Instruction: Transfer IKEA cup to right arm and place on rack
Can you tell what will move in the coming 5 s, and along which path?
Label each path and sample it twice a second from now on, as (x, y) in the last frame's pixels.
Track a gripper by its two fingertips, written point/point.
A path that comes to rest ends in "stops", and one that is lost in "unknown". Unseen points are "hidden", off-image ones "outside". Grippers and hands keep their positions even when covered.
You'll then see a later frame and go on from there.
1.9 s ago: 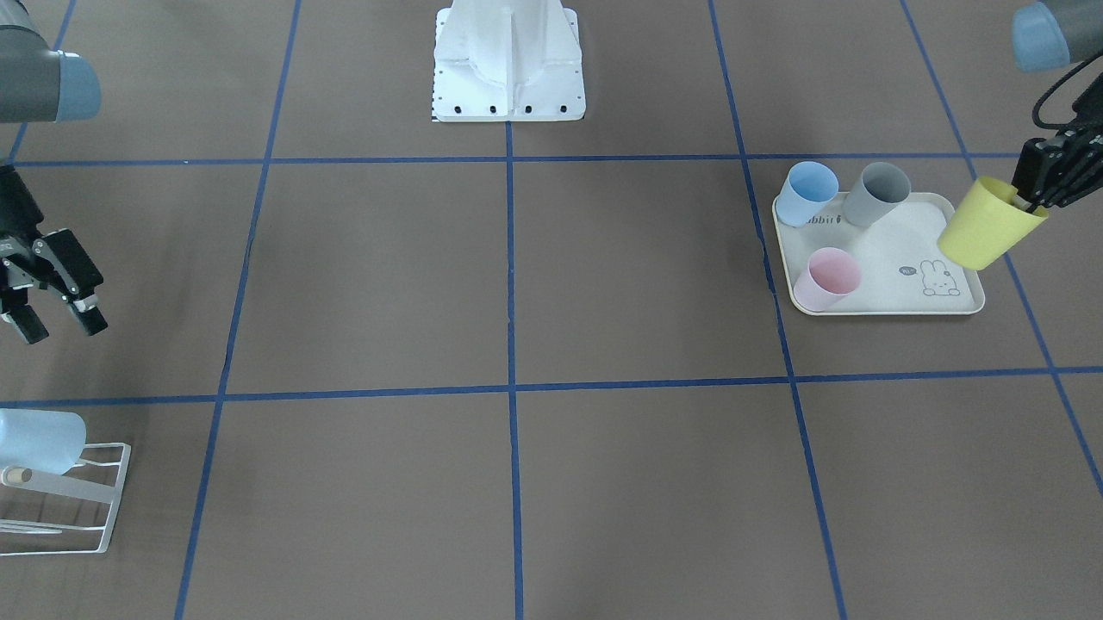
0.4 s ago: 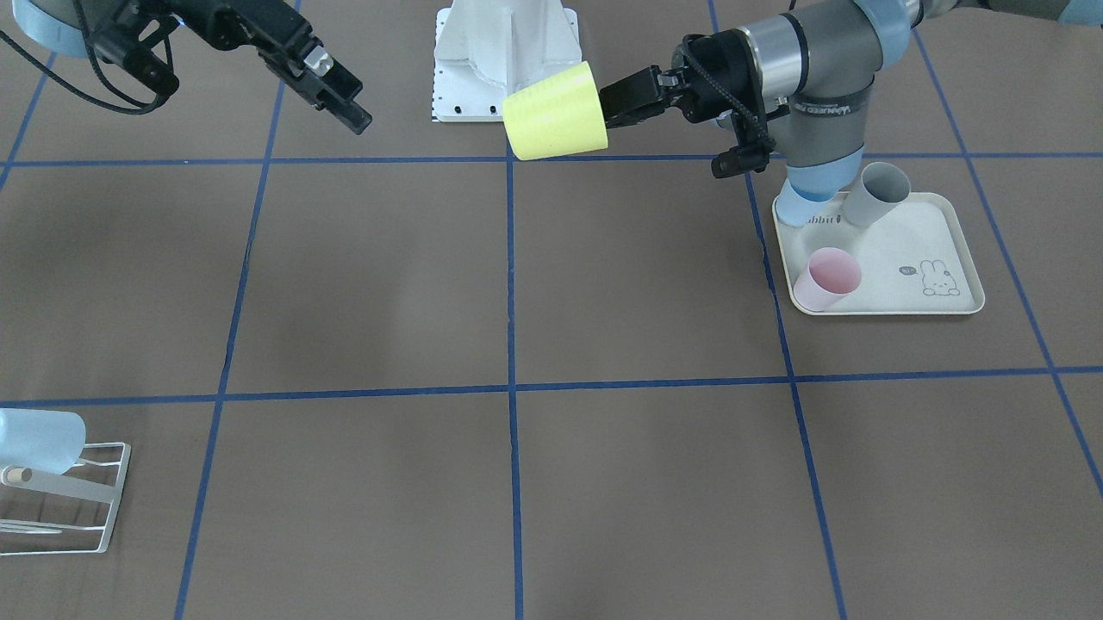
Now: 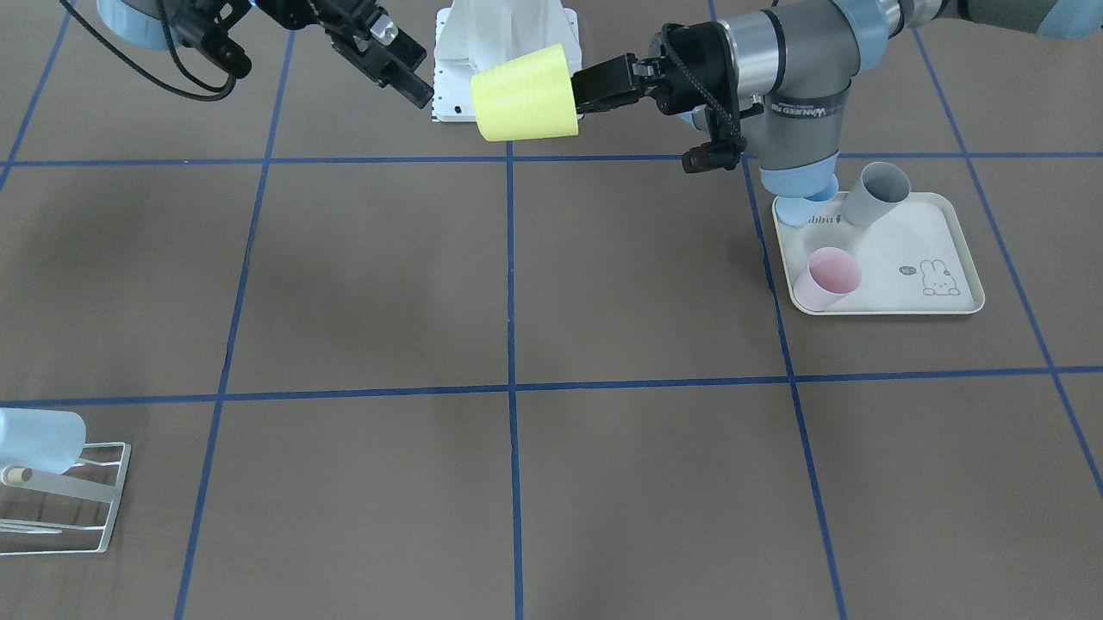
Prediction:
yellow cup: (524, 95) (513, 84) (502, 73) (493, 63) (490, 58) (488, 54) (481, 50) (463, 49) (403, 85) (218, 230) hidden
robot's left gripper: (526, 106)/(526, 106) (508, 87)/(508, 86) (499, 80)/(499, 79) (495, 75)/(495, 74) (491, 70)/(491, 69) (488, 67)/(488, 66) (486, 63)/(486, 63) (488, 66)/(489, 54) (510, 84)/(515, 64) (523, 114)/(528, 95) (531, 139)/(534, 122)
robot's right gripper: (422, 66)/(429, 101) (446, 54)/(453, 90) (451, 49)/(458, 87) (454, 46)/(461, 85) (454, 45)/(462, 84) (456, 50)/(462, 88) (462, 60)/(467, 88) (459, 57)/(464, 85) (389, 74)/(398, 100) (215, 230)/(207, 247) outside

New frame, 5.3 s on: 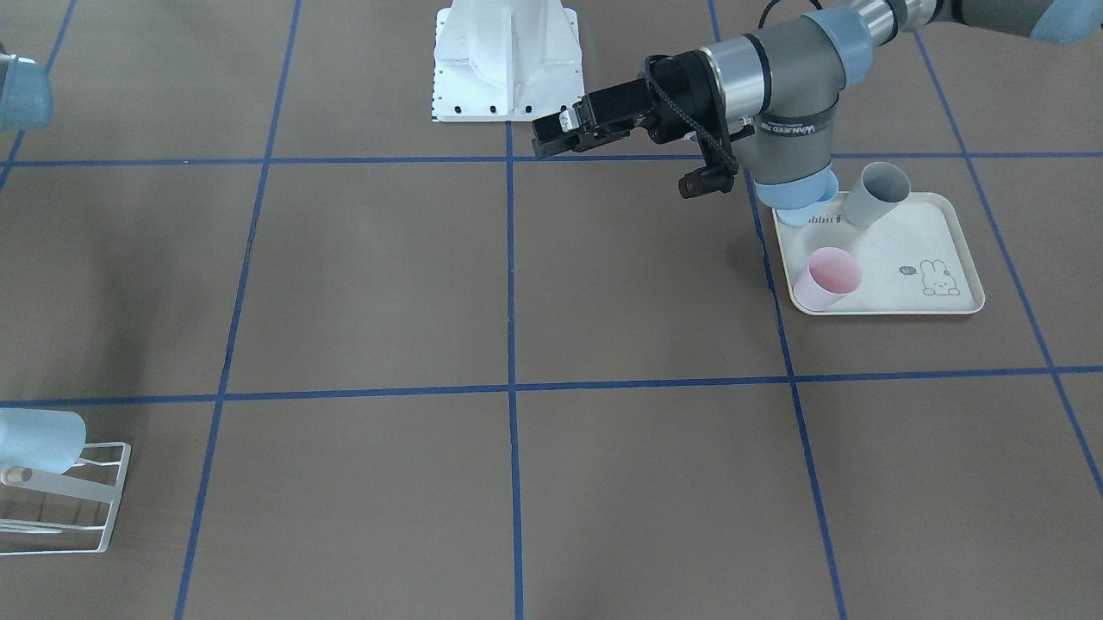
robot's left gripper: (532, 151)/(534, 134) (532, 157)/(532, 141) (532, 158)/(532, 142) (531, 161)/(530, 146) (530, 162)/(529, 147) (530, 162)/(528, 147) (533, 164)/(531, 147) (595, 213)/(584, 188) (810, 265)/(775, 234) (954, 243)/(896, 223) (959, 199)/(901, 184)

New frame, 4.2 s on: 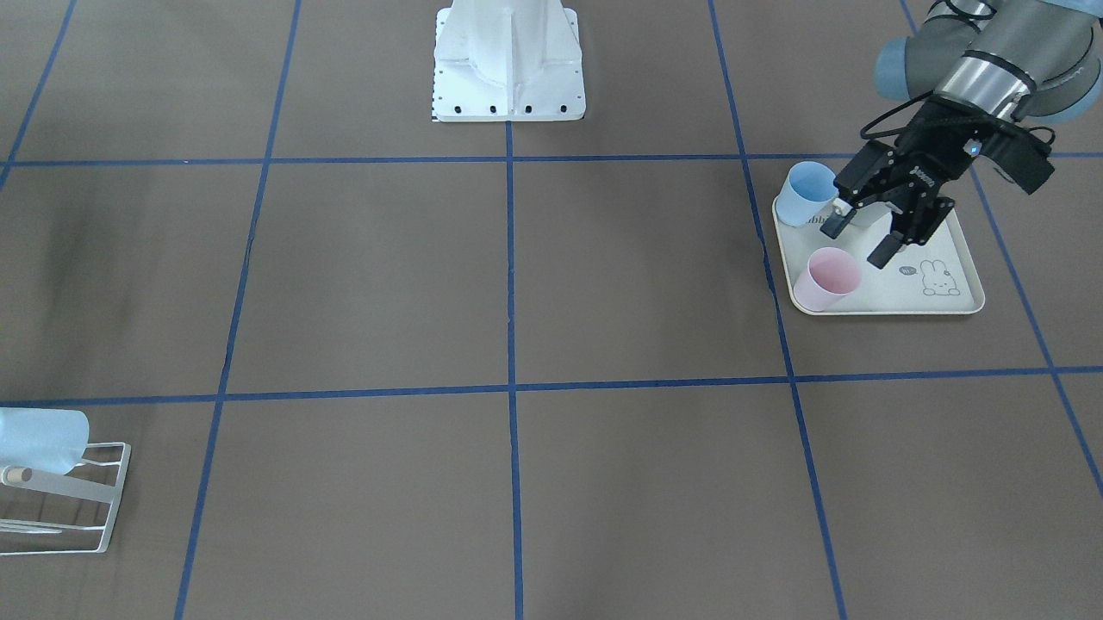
grey cup: (875, 195) (875, 195) (875, 195) (875, 195) (875, 195) (876, 194) (878, 191) (880, 189) (909, 179) (926, 178) (854, 189)
robot's left gripper: (870, 266)/(827, 238) (975, 226)/(913, 210) (949, 195)/(892, 180) (945, 194)/(890, 182) (950, 199)/(897, 190) (947, 200)/(895, 193) (928, 202)/(883, 195) (901, 200)/(893, 199) (946, 184)/(944, 183) (960, 180)/(958, 180) (894, 201)/(893, 200)
robot's right gripper: outside outside outside outside outside outside outside outside outside (33, 294)/outside (138, 314)/(95, 325)

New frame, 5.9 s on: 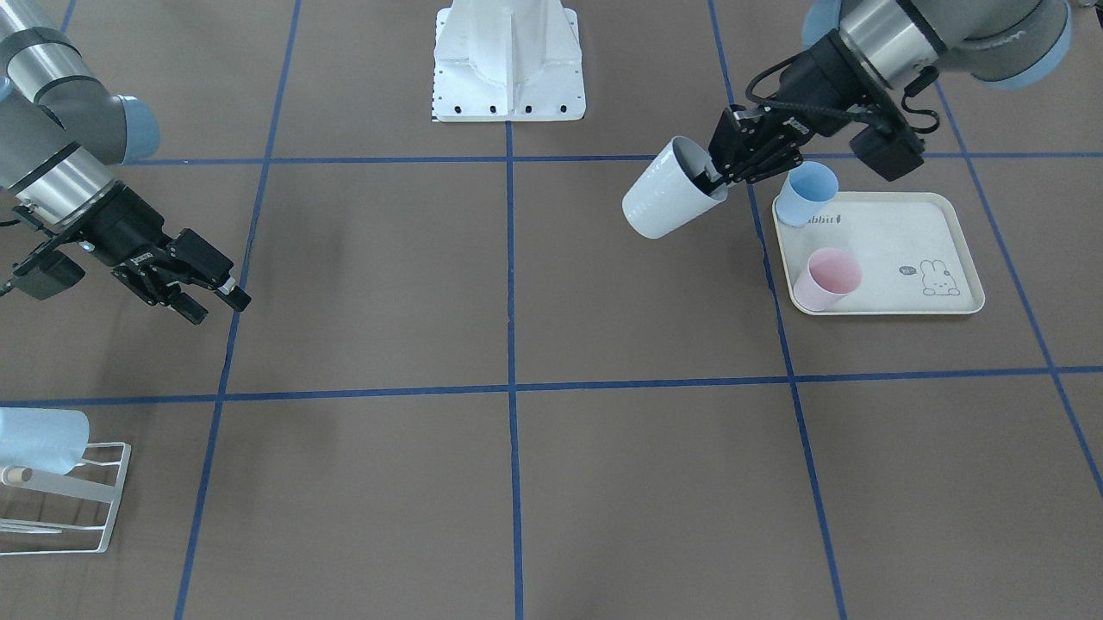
grey cup: (672, 189) (601, 196) (600, 206) (615, 186) (611, 159) (588, 140) (566, 121) (564, 115) stops
robot's left gripper: (691, 198)/(690, 197) (621, 205)/(620, 204) (604, 222)/(604, 221) (625, 197)/(626, 196) (604, 170)/(605, 169) (579, 148)/(580, 148) (559, 133)/(560, 132) (558, 123)/(559, 123) stops
robot's right gripper: (247, 307)/(207, 320) (279, 299)/(242, 313) (309, 274)/(278, 289) (393, 210)/(367, 234) (486, 126)/(463, 164) (549, 84)/(514, 125) (563, 88)/(524, 125) (562, 92)/(523, 129) (561, 97)/(522, 132) (559, 103)/(520, 138) (560, 111)/(532, 136)

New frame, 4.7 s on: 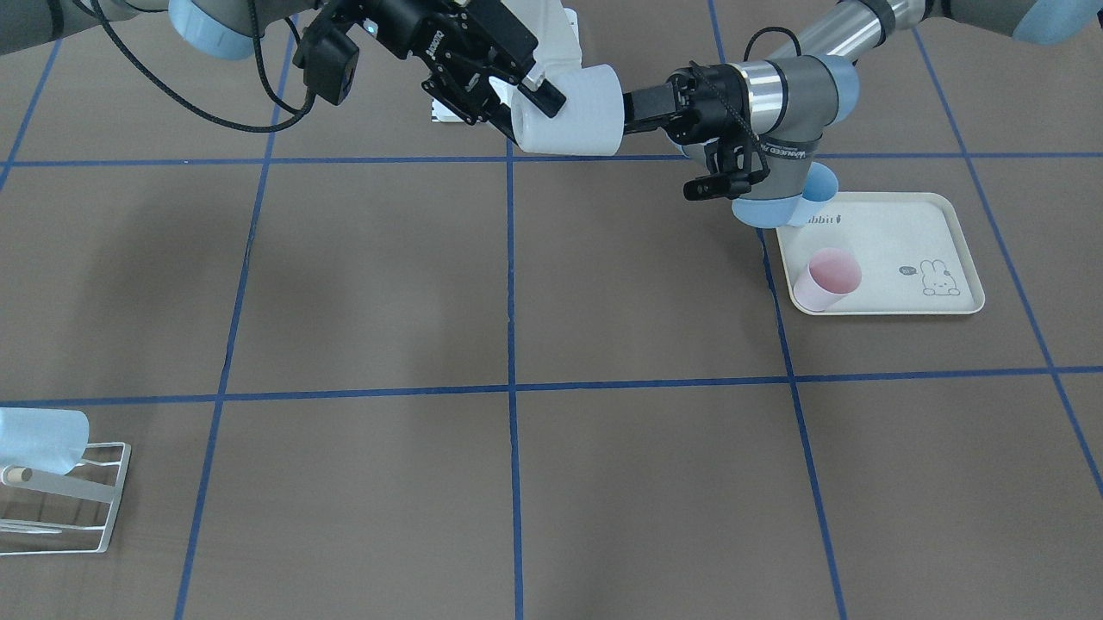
grey cup: (569, 112) (561, 109) (553, 106) (530, 119) (409, 239) (338, 310) hidden hidden hidden hidden (2, 513)
robot's left gripper: (561, 122)/(562, 121) (561, 122)/(563, 121) (558, 129)/(578, 117) (564, 139)/(588, 124) (579, 151)/(603, 137) (589, 159)/(614, 146) (596, 165)/(620, 154) (595, 168)/(619, 157) stops
robot's right gripper: (560, 105)/(524, 137) (560, 110)/(532, 135) (558, 110)/(531, 135) (528, 104)/(503, 129) (423, 193)/(403, 207) (238, 375)/(199, 377) (37, 532)/outside outside outside outside outside

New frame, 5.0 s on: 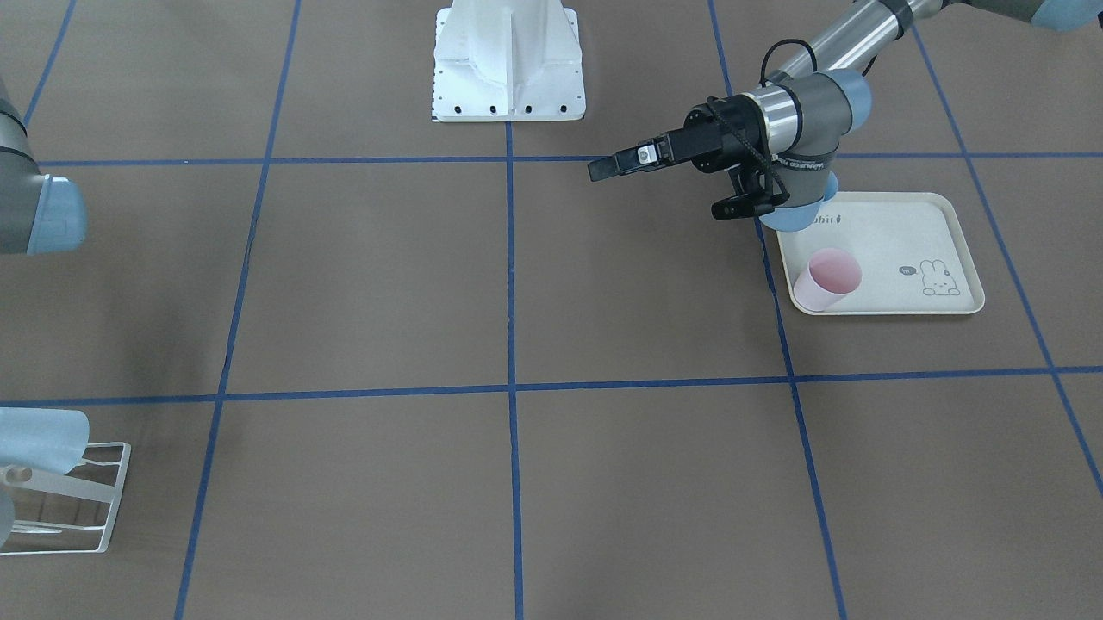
grey cup: (2, 513) (8, 529) (14, 544) (11, 522) (7, 497) stops
pale blue cup: (41, 441) (41, 441) (41, 441) (26, 425) (15, 405) stops
white wire rack: (59, 498) (59, 498) (59, 498) (47, 483) (37, 467) stops
robot's left gripper: (590, 173)/(614, 164) (601, 179)/(624, 167) (703, 220)/(716, 190) (878, 302)/(857, 273) (1031, 334)/(983, 322) (986, 278)/(935, 273) (887, 216)/(837, 211) (864, 168)/(813, 161) (858, 168)/(807, 159) (854, 178)/(803, 170) (850, 187)/(802, 180)
robot's right gripper: outside outside (20, 524)/outside outside outside outside outside outside stops

